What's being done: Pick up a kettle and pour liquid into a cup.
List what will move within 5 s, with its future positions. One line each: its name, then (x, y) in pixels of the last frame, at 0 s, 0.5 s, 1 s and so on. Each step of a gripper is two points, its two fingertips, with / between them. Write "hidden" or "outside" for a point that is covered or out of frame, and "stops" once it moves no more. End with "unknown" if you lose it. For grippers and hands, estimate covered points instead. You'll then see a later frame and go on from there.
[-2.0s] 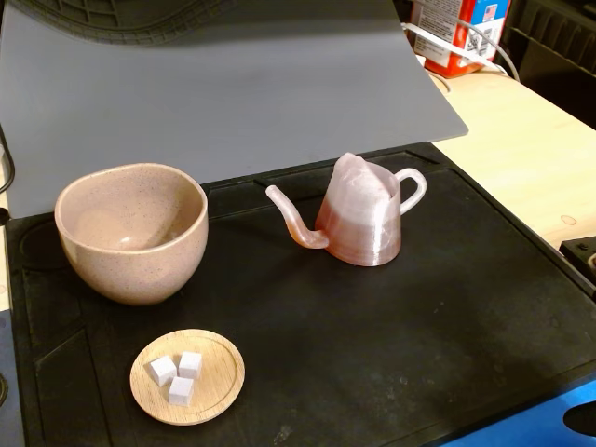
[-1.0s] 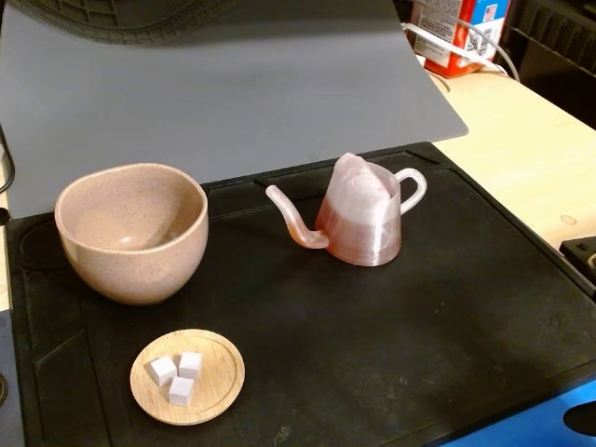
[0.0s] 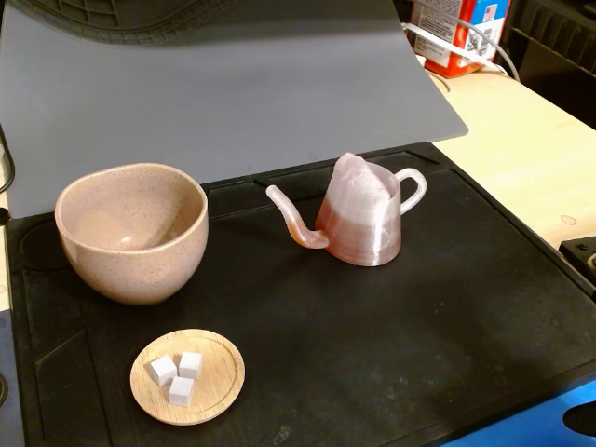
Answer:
gripper: outside (571, 363)/(570, 363) (507, 216)/(506, 216) (484, 210)/(458, 217) (450, 178)/(425, 184) (428, 177)/(405, 184) (425, 184)/(402, 193) (420, 178)/(386, 194) (408, 180)/(375, 198) (402, 158)/(369, 178) (404, 159)/(401, 161)

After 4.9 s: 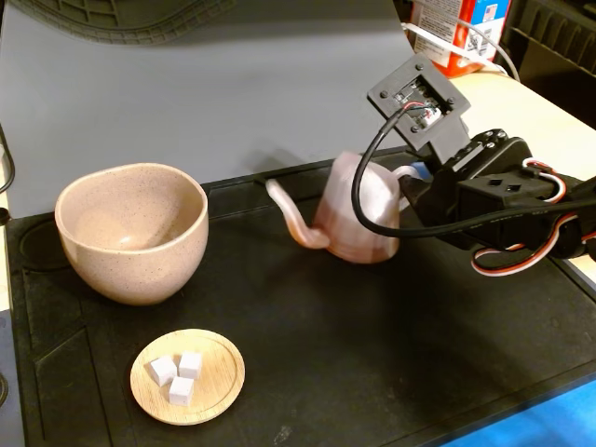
translucent pink kettle: (353, 210) (352, 201) (326, 169) (299, 136) (277, 113) (270, 130) (265, 132) (265, 121) (254, 113) (305, 142) (338, 167)
gripper: (405, 159)/(402, 161) (413, 142)/(410, 144) (375, 84)/(372, 85) (349, 68)/(345, 70) (332, 35)/(329, 38) (297, 45)/(295, 48) (277, 27)/(276, 31) (274, 11)/(274, 14) (279, 29)/(278, 32) (386, 82)/(384, 84) (387, 110)/(385, 113)

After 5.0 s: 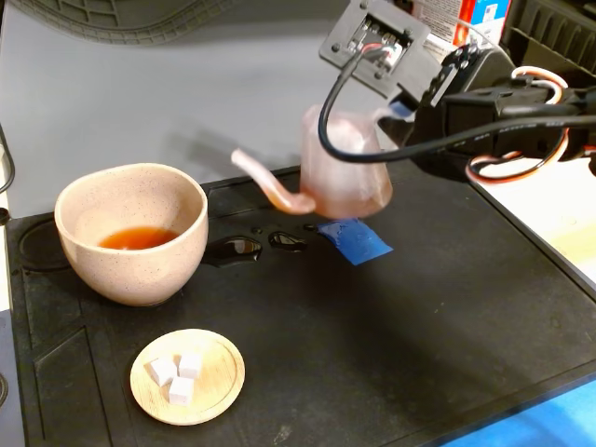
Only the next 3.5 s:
translucent pink kettle: (338, 167) (357, 210) (357, 210) (353, 217) stops
gripper: (387, 110)/(385, 113) (400, 145)/(398, 147) (400, 152)/(398, 154) (394, 162)/(378, 182) (429, 189)/(411, 209) (560, 95)/(559, 95) outside/(594, 368) outside

